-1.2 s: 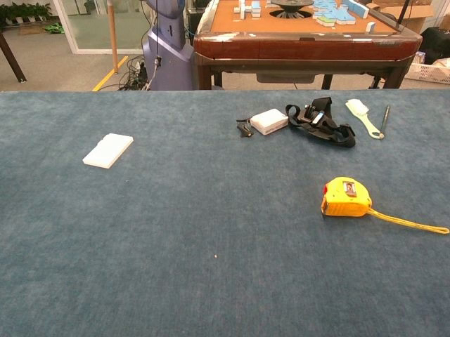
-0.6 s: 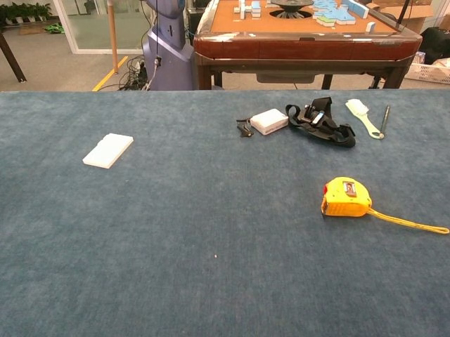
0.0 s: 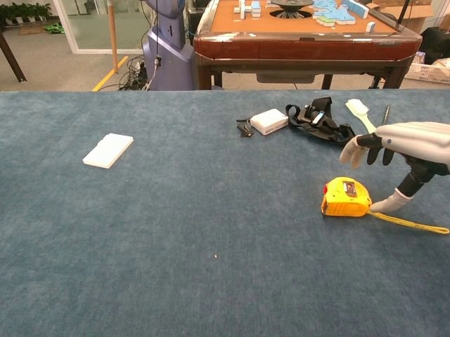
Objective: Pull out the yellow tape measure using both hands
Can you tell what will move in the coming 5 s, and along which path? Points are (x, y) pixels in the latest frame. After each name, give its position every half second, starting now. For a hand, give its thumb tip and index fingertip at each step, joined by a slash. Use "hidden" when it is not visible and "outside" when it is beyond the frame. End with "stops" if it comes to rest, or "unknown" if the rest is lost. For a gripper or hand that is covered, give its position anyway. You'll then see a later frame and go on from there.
yellow tape measure: (347, 197) (347, 197) (345, 199) (339, 199) (316, 172) (283, 141) (248, 132) (224, 135) (215, 137) (212, 139) (211, 141)
left robot hand: outside outside outside outside (22, 107)/(38, 60) (77, 115)/(89, 68) (136, 126)/(142, 82) (166, 132)/(168, 89) (186, 134)/(185, 92) (193, 137)/(190, 94) (193, 138)/(189, 96)
right robot hand: (371, 209)/(342, 161) (361, 216)/(334, 171) (351, 218)/(328, 180) (342, 217)/(322, 183) (318, 189)/(301, 154) (283, 158)/(273, 122) (247, 149)/(244, 114) (221, 152)/(224, 117) (211, 152)/(215, 118) (208, 154)/(212, 120) (206, 156)/(211, 122)

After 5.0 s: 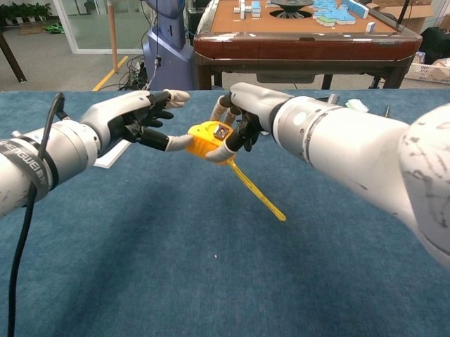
yellow tape measure: (211, 141) (208, 142) (211, 143) (215, 145) (217, 145) (218, 145) (223, 146) (231, 145) (248, 145) (281, 150) (304, 156)
left robot hand: (193, 138)/(189, 96) (184, 137)/(180, 95) (175, 133)/(171, 94) (159, 128)/(155, 91) (139, 121)/(137, 91) (126, 115)/(132, 104) (120, 110)/(130, 112) (110, 108)/(123, 112) (100, 105)/(112, 110) (83, 102)/(96, 107) (68, 99)/(82, 104)
right robot hand: (206, 156)/(211, 122) (207, 156)/(211, 122) (211, 157)/(213, 124) (215, 159)/(216, 125) (217, 159)/(218, 125) (218, 159)/(220, 125) (222, 159)/(224, 126) (231, 159)/(231, 125) (250, 159)/(246, 125) (285, 164)/(275, 130) (309, 170)/(295, 136)

